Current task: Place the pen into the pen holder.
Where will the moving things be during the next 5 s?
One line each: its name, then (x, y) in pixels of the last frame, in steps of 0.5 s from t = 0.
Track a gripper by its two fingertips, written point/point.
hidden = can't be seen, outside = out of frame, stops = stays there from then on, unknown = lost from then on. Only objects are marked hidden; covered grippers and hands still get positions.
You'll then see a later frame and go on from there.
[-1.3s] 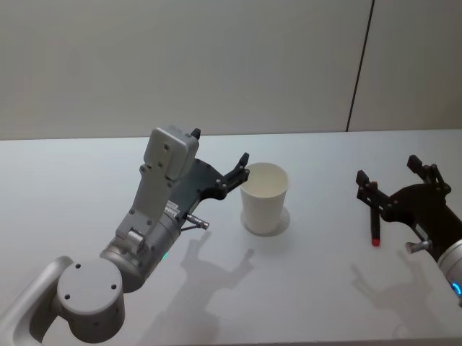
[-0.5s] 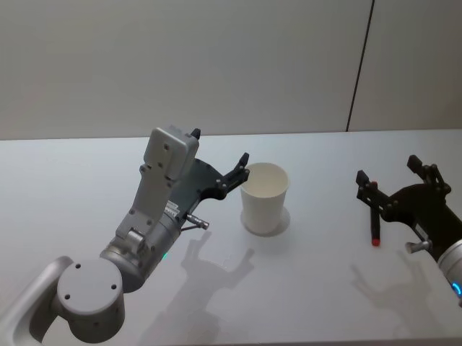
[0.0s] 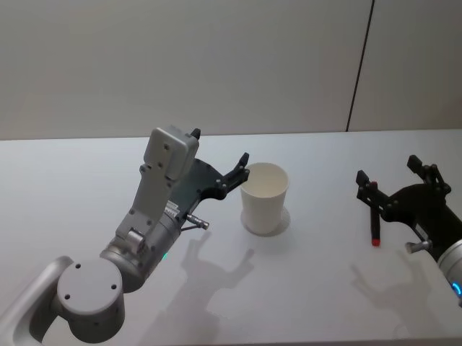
black marker with red ends: (375, 213) (375, 213) (375, 213) (375, 213) (375, 213) (375, 213) (375, 213) (374, 213) (370, 209) (366, 196) (357, 167)
robot's right gripper: (359, 176)/(408, 161) (360, 174)/(408, 159) (366, 172)/(414, 164) (365, 175)/(412, 172) (365, 183)/(411, 185) (361, 195)/(405, 199) (353, 204)/(395, 208) (355, 207)/(381, 209) (362, 208)/(370, 209) (361, 196)/(370, 196) (354, 169)/(362, 170)

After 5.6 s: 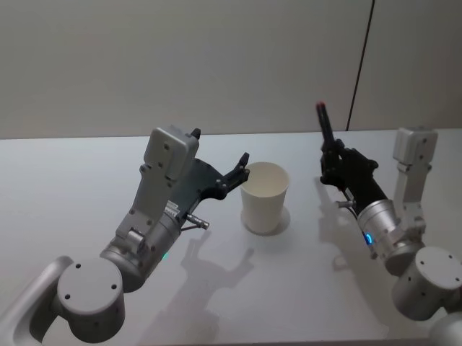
black marker with red ends: (330, 139) (290, 128) (268, 129) (258, 130) (254, 159) (258, 174) (262, 176) stops
robot's right gripper: (327, 145)/(335, 144) (290, 138)/(298, 135) (266, 136)/(273, 133) (256, 138)/(263, 134) (246, 142)/(253, 138) (239, 145)/(260, 133) (236, 146)/(271, 127) (243, 128)/(279, 112) (254, 104)/(293, 93) (277, 94)/(318, 87) (315, 99)/(358, 97)

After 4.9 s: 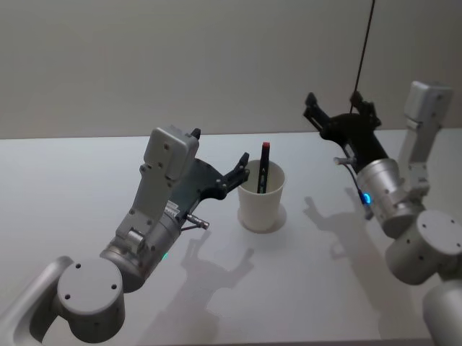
robot's left gripper: (196, 134)/(242, 157) (196, 134)/(242, 157) (196, 134)/(242, 157) (189, 138)/(236, 160) (174, 153)/(219, 170) (158, 169)/(201, 181) (147, 180)/(188, 190) (142, 190)/(182, 199) (140, 199)/(178, 208) (139, 205)/(175, 214) (144, 214)/(165, 219)
robot's right gripper: (308, 97)/(350, 95) (335, 110)/(379, 109) (348, 119)/(393, 119) (352, 122)/(397, 122) stops

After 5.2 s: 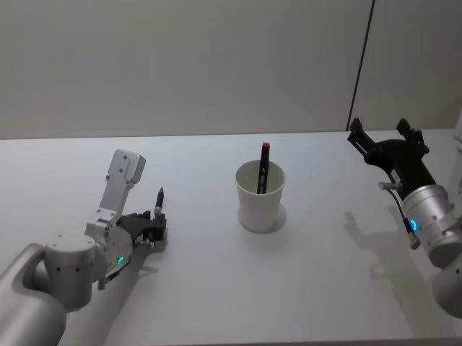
black ballpoint pen: (157, 218) (155, 218) (153, 198) (168, 169) (186, 139) (204, 108) (228, 107) (254, 115) (271, 120) (274, 122) (274, 123)
robot's left gripper: (146, 217)/(159, 220) (147, 221)/(153, 222) (146, 204)/(153, 206) (147, 168)/(153, 170) (161, 134)/(168, 137) (190, 112)/(197, 116) (224, 108)/(230, 113) (250, 121)/(255, 127) (257, 126)/(262, 133) stops
robot's right gripper: (354, 123)/(398, 123) (354, 123)/(398, 123) (354, 123)/(398, 123) (354, 123)/(398, 123) (354, 123)/(398, 123) (354, 123)/(398, 123) (354, 123)/(398, 123) (354, 123)/(398, 123) (342, 122)/(385, 119) (323, 126)/(362, 117) (304, 136)/(337, 121)

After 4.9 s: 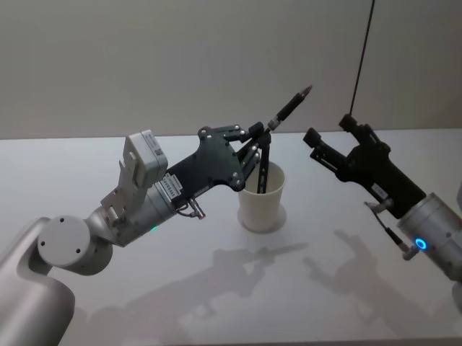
black ballpoint pen: (274, 123) (274, 123) (274, 123) (274, 123) (274, 123) (274, 122) (275, 121) (277, 120) (279, 118) (285, 118) (295, 118)
robot's left gripper: (260, 128)/(265, 135) (260, 128)/(265, 135) (260, 128)/(265, 135) (260, 128)/(265, 135) (260, 128)/(265, 135) (260, 128)/(265, 135) (259, 126)/(267, 137) (254, 115)/(277, 146) (248, 109)/(281, 153) stops
robot's right gripper: (308, 134)/(342, 120) (293, 138)/(321, 124) (281, 125)/(305, 116) (271, 111)/(294, 105) (270, 102)/(284, 99) (280, 98)/(283, 97) (283, 94)/(286, 94) (284, 93)/(287, 92) (285, 91)/(288, 91) (294, 87)/(298, 86) (302, 92)/(306, 90)

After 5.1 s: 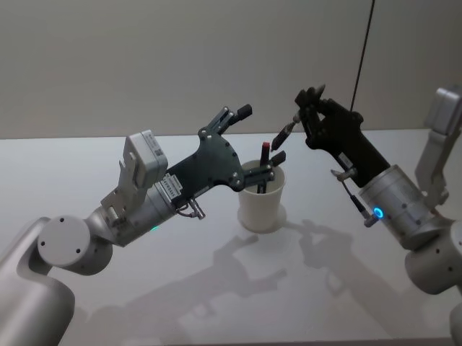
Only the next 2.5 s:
black ballpoint pen: (297, 118) (291, 132) (284, 146) (271, 172) (265, 174) (265, 174)
robot's right gripper: (301, 95)/(305, 93) (290, 114)/(295, 112) (284, 124)/(289, 121) (273, 130)/(289, 123) (264, 134)/(298, 120) (263, 136)/(301, 120)

